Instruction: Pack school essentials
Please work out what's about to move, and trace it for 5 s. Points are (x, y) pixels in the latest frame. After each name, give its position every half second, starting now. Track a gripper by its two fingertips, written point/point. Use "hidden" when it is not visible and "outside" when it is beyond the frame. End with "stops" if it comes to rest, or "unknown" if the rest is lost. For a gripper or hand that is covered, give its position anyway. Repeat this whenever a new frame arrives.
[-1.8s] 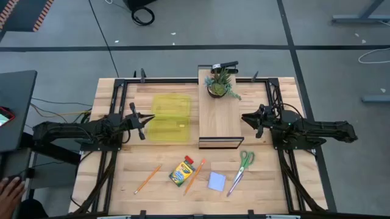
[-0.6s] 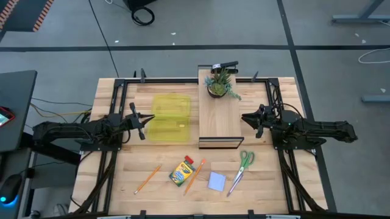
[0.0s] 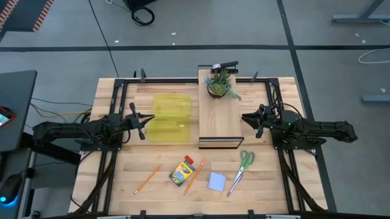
robot's left gripper: (155, 115)/(155, 117) (156, 117)/(156, 119) (157, 128)/(157, 129) (153, 138)/(153, 140) (151, 154)/(152, 156) (150, 164)/(151, 166) (150, 169)/(153, 172) (149, 168)/(154, 174) (153, 169)/(156, 172) stops

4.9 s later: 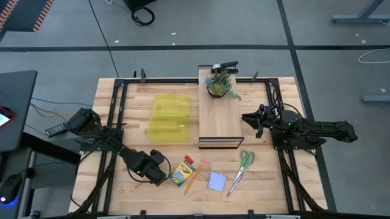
robot's left gripper: (154, 172)/(154, 172) (152, 171)/(152, 171) (150, 170)/(151, 171) (132, 186)/(136, 191) (126, 191)/(130, 196) (126, 187)/(130, 193) (128, 187)/(130, 191) (130, 188)/(130, 188) (130, 185)/(130, 185) stops

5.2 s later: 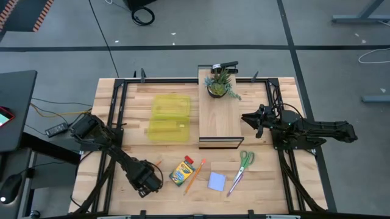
orange pencil: (147, 173) hidden hidden hidden (151, 167) stops
robot's left gripper: (132, 181)/(135, 185) (134, 182)/(136, 184) (136, 181)/(136, 181) (137, 176)/(137, 176) (137, 174)/(137, 174) (138, 171)/(138, 171) (148, 160)/(148, 162) (151, 159)/(152, 161) (151, 165)/(151, 168) (150, 165)/(151, 167) (148, 166)/(149, 171)
robot's right gripper: (242, 117)/(242, 114) (242, 117)/(242, 114) (242, 117)/(242, 114) (242, 117)/(242, 114) (242, 117)/(242, 114) (242, 117)/(242, 114) (242, 117)/(242, 114) (242, 116)/(242, 114) (247, 109)/(247, 107) (231, 114)/(231, 111) (198, 133)/(198, 130)

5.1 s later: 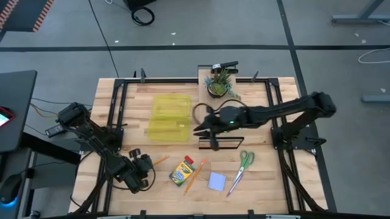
orange pencil: (151, 165) (151, 165) (151, 165) (151, 165) (152, 173) (151, 181) (150, 182) (150, 182) (152, 178) (156, 164) (160, 149)
robot's left gripper: (147, 165)/(149, 171) (144, 162)/(146, 169) (144, 162)/(146, 169) (148, 163)/(149, 169) (148, 176)/(148, 177) (147, 182)/(147, 183) (147, 182)/(147, 183) (146, 183)/(146, 184) (150, 179)/(150, 180) (157, 169)/(157, 169) (161, 153)/(161, 154)
robot's right gripper: (193, 134)/(193, 131) (179, 143)/(179, 140) (173, 153)/(172, 150) (175, 169)/(175, 165) (179, 179)/(179, 175) (177, 190)/(177, 186) (166, 187)/(166, 184) (168, 180)/(168, 176) (174, 170)/(174, 166) (188, 156)/(189, 152) (207, 143)/(207, 139)

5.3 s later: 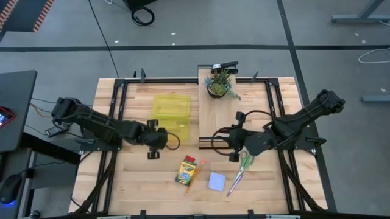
orange pencil: (162, 141) (166, 127) (168, 122) stops
robot's left gripper: (162, 140)/(162, 141) (165, 127)/(165, 128) (167, 121)/(167, 122) (166, 121)/(166, 122) (166, 122)/(166, 123) (166, 120)/(166, 123) (166, 123)/(166, 128) (170, 126)/(170, 131) (174, 122)/(174, 126) (175, 126)/(176, 128) (171, 137)/(171, 141)
robot's right gripper: (217, 136)/(218, 132) (222, 135)/(222, 131) (224, 142)/(224, 139) (224, 143)/(224, 140) (224, 144)/(224, 140) (224, 144)/(224, 140) (224, 147)/(224, 143) (221, 149)/(221, 145) (223, 125)/(223, 122) (211, 149)/(211, 146) (204, 158)/(204, 155)

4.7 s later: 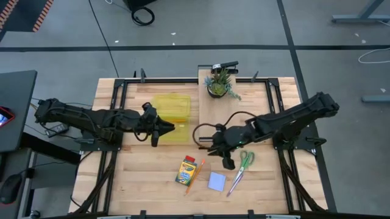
robot's left gripper: (174, 126)/(175, 129) (166, 140)/(167, 146) (163, 149)/(165, 155) (164, 158)/(169, 161) (171, 163)/(177, 166) (179, 167)/(192, 169) (179, 166)/(192, 170) (181, 167)/(196, 172) (178, 168)/(193, 174) stops
robot's right gripper: (208, 155)/(208, 152) (201, 150)/(202, 147) (201, 127)/(202, 124) (225, 111)/(225, 107) (242, 109)/(241, 105) (255, 106)/(254, 102) (253, 108)/(252, 104) (253, 108)/(251, 104) (250, 109)/(248, 105) stops

